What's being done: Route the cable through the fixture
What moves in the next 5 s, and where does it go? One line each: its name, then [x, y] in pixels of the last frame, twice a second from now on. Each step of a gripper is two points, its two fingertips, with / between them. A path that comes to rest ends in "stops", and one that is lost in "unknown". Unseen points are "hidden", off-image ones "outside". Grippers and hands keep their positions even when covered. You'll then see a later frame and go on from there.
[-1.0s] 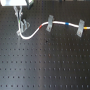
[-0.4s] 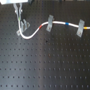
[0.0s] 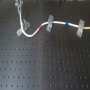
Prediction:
robot gripper: [19, 13]/[21, 13] [19, 14]/[20, 14] [18, 16]/[20, 15] [18, 17]/[19, 16] [18, 20]/[19, 19] [19, 23]/[20, 21] [19, 25]/[20, 24] [19, 26]/[20, 24] [19, 26]/[20, 24] [19, 26]/[20, 25] [19, 27]/[20, 25]

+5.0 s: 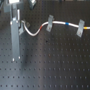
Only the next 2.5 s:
robot gripper: [19, 27]/[20, 25] [18, 28]/[19, 27] [17, 29]/[17, 28] [15, 29]/[16, 28] [14, 30]/[15, 28] [12, 29]/[13, 27]

